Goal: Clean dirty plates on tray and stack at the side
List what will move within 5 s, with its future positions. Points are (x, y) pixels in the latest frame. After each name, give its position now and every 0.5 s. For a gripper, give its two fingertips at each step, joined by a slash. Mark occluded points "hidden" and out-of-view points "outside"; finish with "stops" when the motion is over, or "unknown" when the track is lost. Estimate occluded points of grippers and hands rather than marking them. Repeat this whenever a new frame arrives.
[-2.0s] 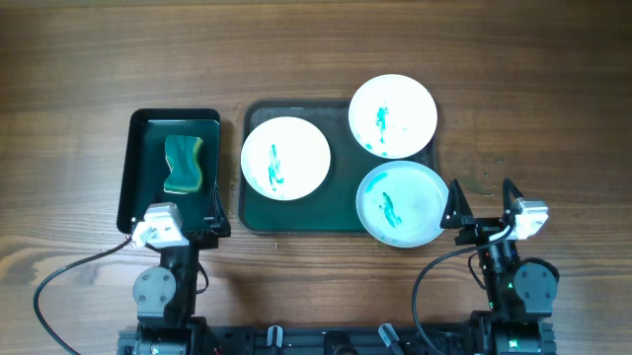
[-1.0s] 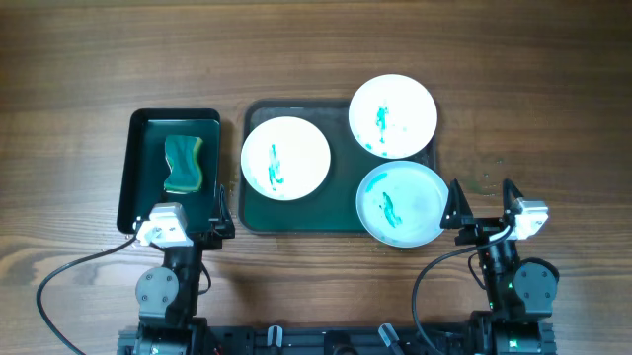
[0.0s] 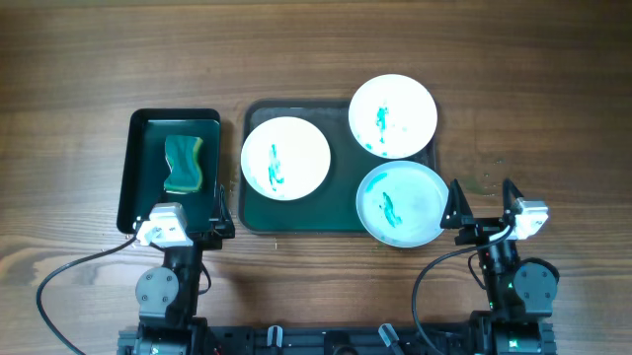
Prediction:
green sponge: (183, 164) (183, 164) (183, 164) (183, 164) (183, 164) (183, 164) (183, 167) (193, 172) (241, 167) (290, 163) (282, 171)
robot's left gripper: (165, 191)/(216, 187) (165, 191)/(216, 187) (150, 184)/(205, 178) (163, 137)/(220, 132) (163, 145)/(214, 134) (150, 158)/(192, 143) (158, 173)/(190, 162) (185, 170)/(185, 170) (240, 132)/(240, 132) (281, 163)/(281, 163) (270, 173)/(270, 173)
robot's right gripper: (455, 181)/(504, 179) (455, 181)/(504, 179) (450, 170)/(500, 163) (422, 123)/(464, 120) (326, 138)/(345, 138) (323, 160)/(327, 160) stops

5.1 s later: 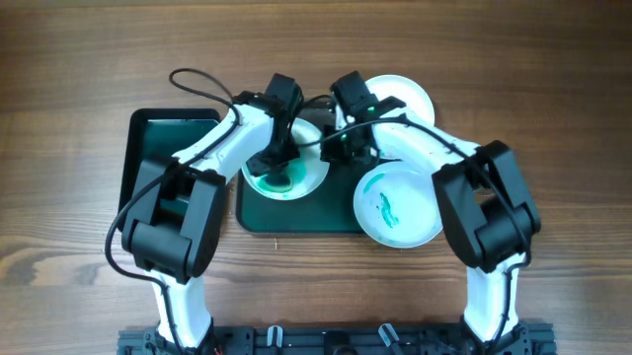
green sponge: (278, 174) (302, 164) (299, 165) (244, 143) (210, 119) (210, 118) (215, 117) (233, 121) (263, 138) (284, 168) (301, 152)
white plate: (285, 159) (288, 154) (286, 157) (285, 155) (295, 146) (312, 123) (305, 144) (290, 162) (292, 152) (295, 151) (297, 147)
robot's left gripper: (275, 170)/(275, 170) (268, 155)/(268, 155) (313, 156)/(313, 156) (251, 133)/(251, 133) (207, 103)/(208, 103) (207, 101)/(208, 101) (208, 99)/(208, 99) (224, 99)/(224, 99) (261, 125)/(261, 125) (274, 162)/(275, 162) (289, 157)/(290, 157)
robot's right gripper: (326, 158)/(326, 158) (324, 158)/(325, 158) (325, 158)/(326, 158) (324, 159)/(325, 159) (342, 144)/(343, 144) (342, 131)/(343, 131) (342, 154)/(343, 154) (323, 144)/(333, 141) (336, 159)/(336, 159) stops

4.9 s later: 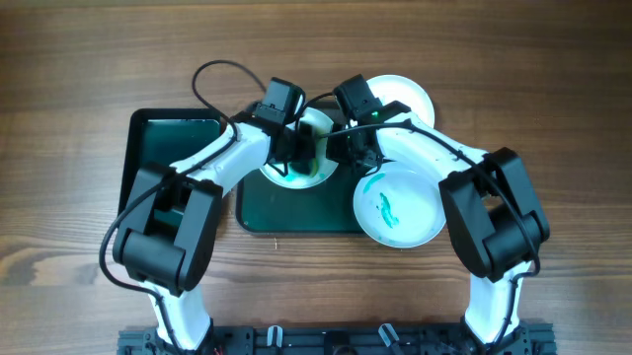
green sponge: (305, 153) (284, 147) (284, 143) (253, 118) (217, 134) (221, 134) (241, 136) (255, 139) stops
white plate: (297, 148) (296, 145) (294, 152) (295, 155) (312, 132) (329, 121) (408, 117) (489, 149) (483, 158) stops
pale blue plate: (401, 204) (401, 204) (401, 204) (401, 204) (401, 204) (401, 204) (401, 204) (401, 204) (394, 203) (376, 200) (364, 198)
robot's left gripper: (307, 151)/(308, 151) (275, 130)/(275, 130) (273, 151)/(274, 151) (223, 111)/(223, 111) (213, 119)/(213, 118) (213, 118)/(213, 118) (240, 122)/(240, 122) (253, 123)/(253, 123) stops
robot's right gripper: (339, 156)/(339, 157) (337, 156)/(337, 156) (335, 157)/(335, 157) (336, 159)/(337, 159) (345, 132)/(345, 132) (340, 132)/(340, 132) (471, 119)/(471, 119) (522, 173)/(531, 183) (453, 202)/(472, 214) (429, 214)/(429, 214) (352, 195)/(357, 196)

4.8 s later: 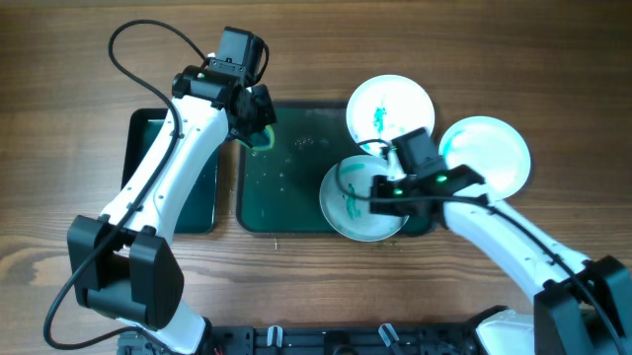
green sponge: (257, 137) (257, 137) (257, 137) (259, 139) (266, 143) (274, 148) (282, 175) (290, 175) (297, 175) (282, 175) (279, 173)
pale blue plate: (365, 198) (361, 197) (357, 195) (347, 193) (326, 182) (305, 172) (296, 168) stops
robot's left gripper: (254, 120)/(254, 120) (254, 120)/(254, 120) (254, 120)/(254, 120) (254, 120)/(254, 120) (254, 120)/(254, 120) (259, 129)/(259, 129) (279, 167)/(280, 167) (298, 168)/(299, 168) (297, 169)/(298, 169) (291, 181)/(291, 181) (262, 163)/(262, 163)
robot's right gripper: (370, 200)/(370, 200) (389, 198)/(404, 200) (400, 215)/(415, 215) (380, 203)/(380, 203) (329, 179)/(346, 181) (339, 171)/(340, 171) stops

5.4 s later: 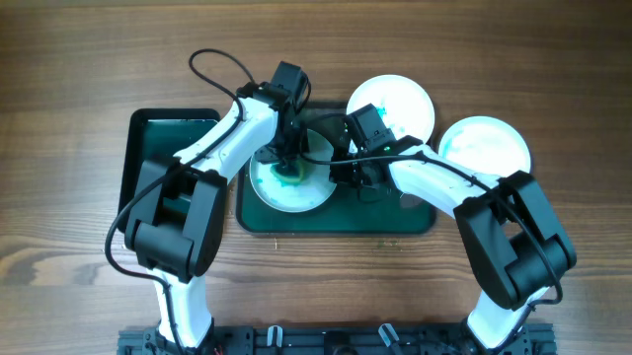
green sponge: (288, 169) (280, 170) (272, 172) (224, 151) (215, 148) (227, 146) (246, 144) (262, 142) (264, 141) stops
pale blue plate: (293, 170) (293, 171) (292, 172) (309, 172) (326, 144) (371, 134) (437, 146) (489, 156) stops
white plate: (390, 116) (390, 116) (390, 116) (390, 116) (390, 116) (390, 116) (390, 116) (390, 116) (390, 117) (374, 127) (316, 169)
robot's left gripper: (290, 157)/(290, 157) (311, 172)/(311, 172) (262, 164)/(262, 164) (210, 134)/(210, 134) (212, 134)/(212, 134) (212, 133)/(212, 133) (216, 132)/(216, 132) (262, 125)/(263, 125) stops
robot's right gripper: (336, 174)/(336, 174) (336, 175)/(336, 175) (336, 175)/(336, 175) (353, 166)/(354, 166) (370, 144)/(371, 144) (362, 135)/(363, 135) (427, 141)/(428, 141) (524, 182)/(527, 186) (431, 99)/(455, 102) (426, 122)/(427, 122) (356, 167)/(359, 168)

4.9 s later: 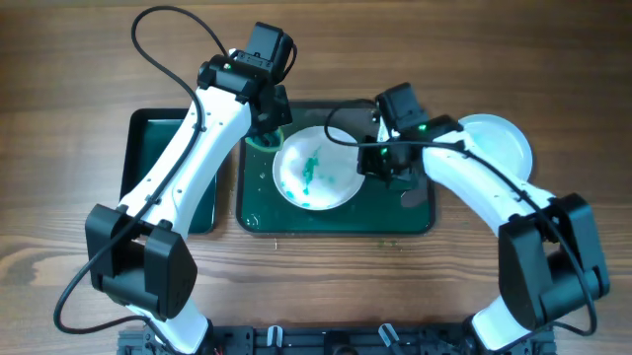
green sponge: (265, 137) (281, 156) (299, 184) (303, 181) (312, 170) (312, 183) (286, 175) (284, 173) (277, 178) (267, 186) (246, 142)
white plate: (318, 168) (311, 170) (310, 167) (309, 167) (307, 169) (307, 170) (303, 174) (297, 178) (295, 179) (293, 177) (329, 165)
robot's left gripper: (264, 121)/(264, 121) (274, 133)/(274, 133) (295, 178)/(295, 178) (288, 173)/(289, 173) (303, 153)/(303, 153) (318, 166)/(319, 166) (295, 174)/(295, 174) (271, 151)/(271, 151) (323, 192)/(323, 192) (252, 181)/(253, 181) (243, 127)/(243, 127)
robot's right gripper: (364, 167)/(365, 167) (354, 174)/(355, 174) (351, 173)/(351, 174) (350, 173)/(350, 173) (348, 173)/(348, 173) (346, 174)/(346, 174) (343, 175)/(343, 175) (336, 177)/(336, 177) (337, 177)/(338, 177) (334, 179)/(334, 179) (374, 160)/(375, 160)

